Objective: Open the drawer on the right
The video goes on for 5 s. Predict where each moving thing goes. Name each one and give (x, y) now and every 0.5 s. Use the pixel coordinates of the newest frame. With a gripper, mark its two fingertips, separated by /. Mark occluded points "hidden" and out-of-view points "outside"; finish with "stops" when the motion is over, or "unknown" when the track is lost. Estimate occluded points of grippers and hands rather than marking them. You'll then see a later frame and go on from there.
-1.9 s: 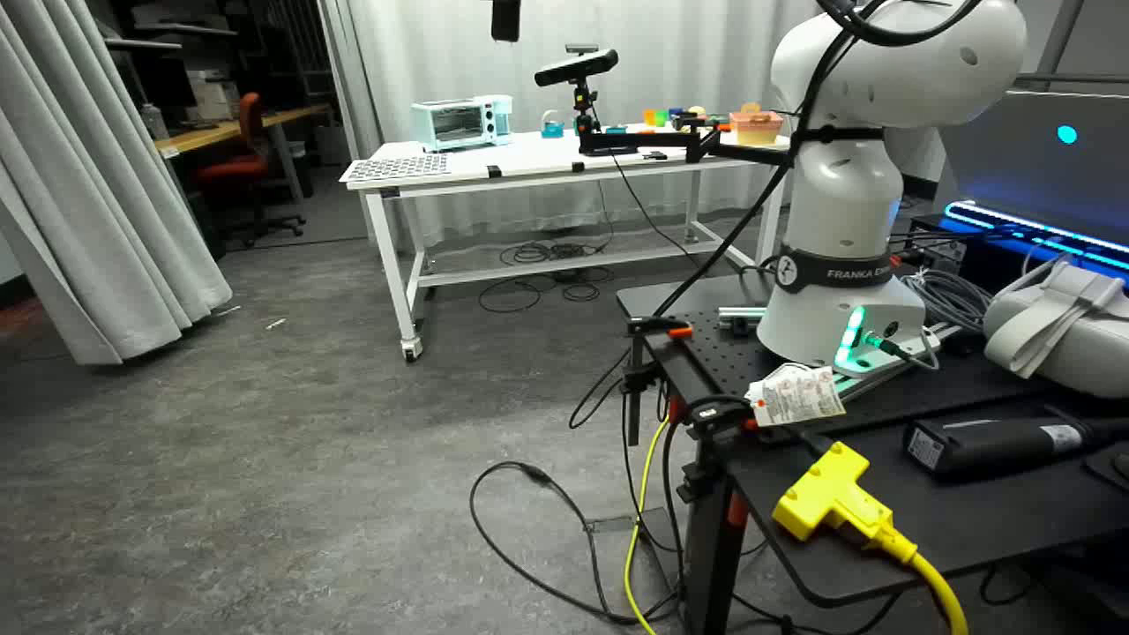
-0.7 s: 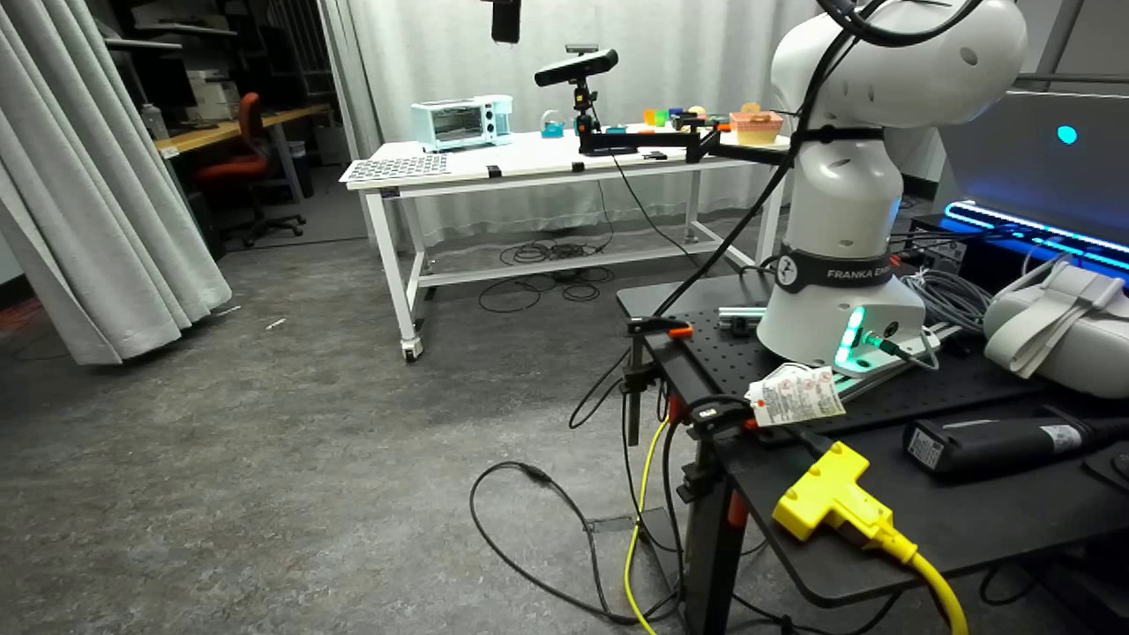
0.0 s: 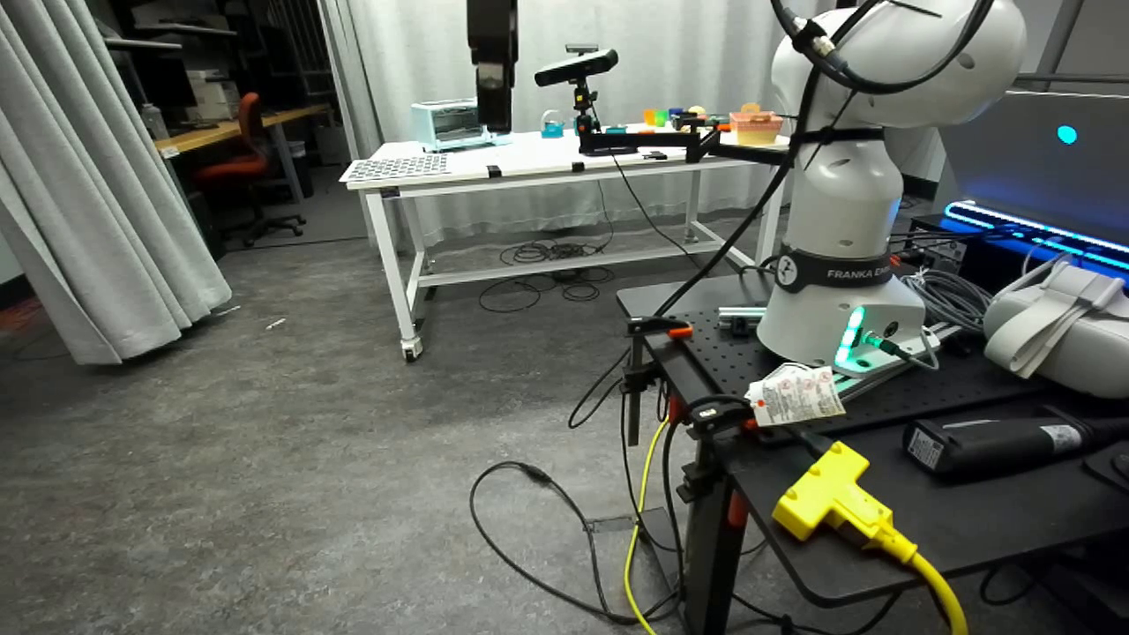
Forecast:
gripper: (498, 129)/(492, 124) (499, 239)/(500, 262) (496, 255)/(498, 281) (492, 299)/(505, 330) (454, 397)/(474, 441) (441, 412)/(459, 460) (449, 486)/(468, 544) (411, 607)/outside (408, 615)/outside outside outside

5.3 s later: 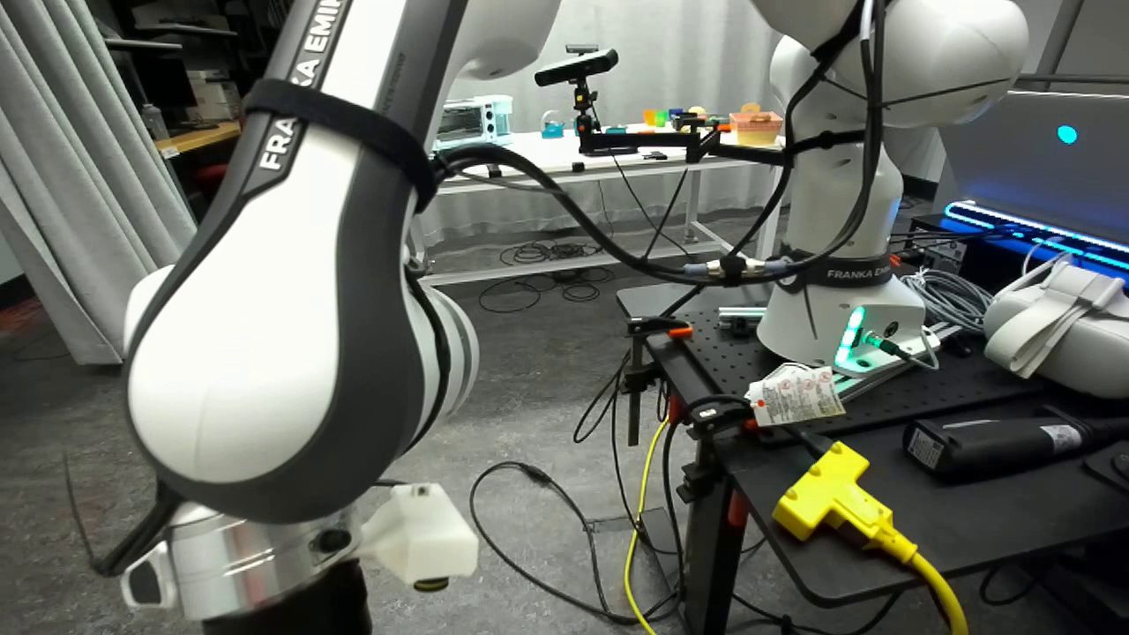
white drawer with wooden front: hidden hidden hidden hidden (710, 628) (654, 618) (624, 615) (603, 612) stops
gripper: outside outside outside outside outside outside (302, 589)/outside (270, 548)/(282, 619) (255, 562)/(286, 626) (250, 567)/(301, 614) (263, 594)/(302, 620)

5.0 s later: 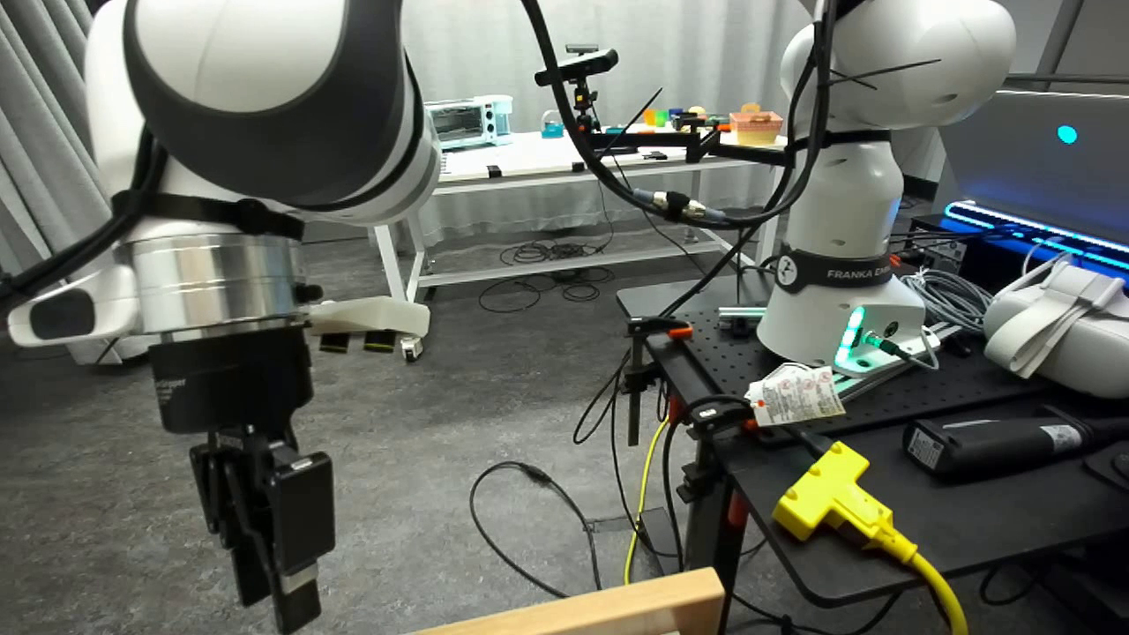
gripper: (263, 594)/(302, 620) (254, 629)/(258, 632) (255, 633)/(255, 633) outside outside outside outside outside outside outside outside

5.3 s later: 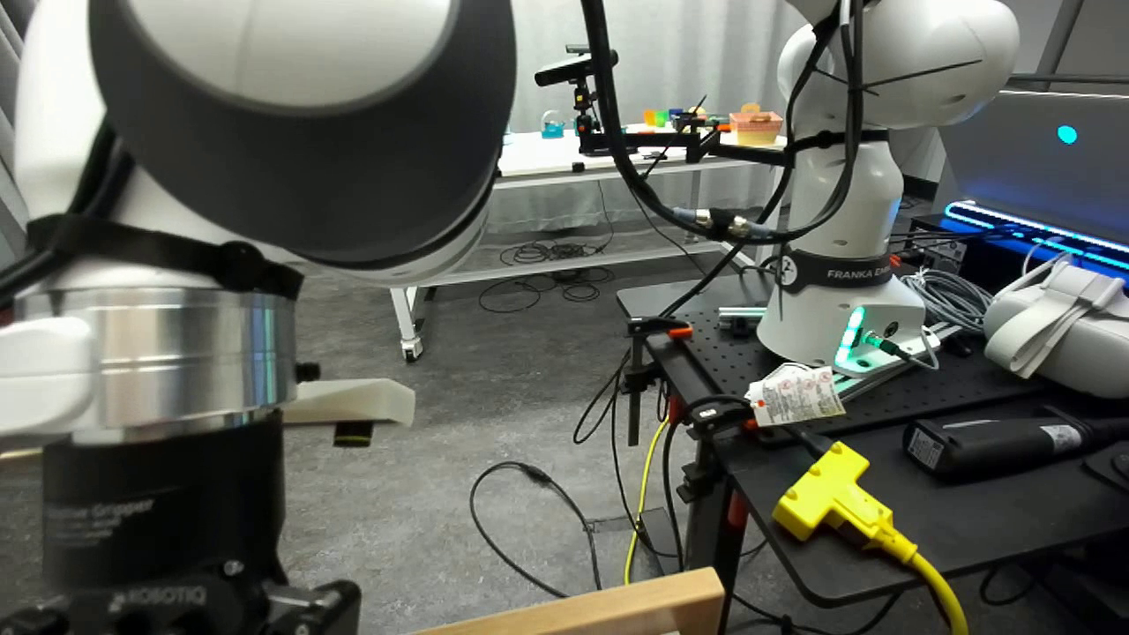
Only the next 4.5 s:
white drawer with wooden front: (603, 612) (518, 600) (432, 587) (411, 545) (404, 528) stops
gripper: outside outside outside (369, 490)/(370, 491) (400, 343)/(401, 343) (412, 284)/(412, 285) (359, 278)/(360, 279) (318, 283)/(319, 284) (310, 292)/(313, 293) (290, 287)/(354, 304)

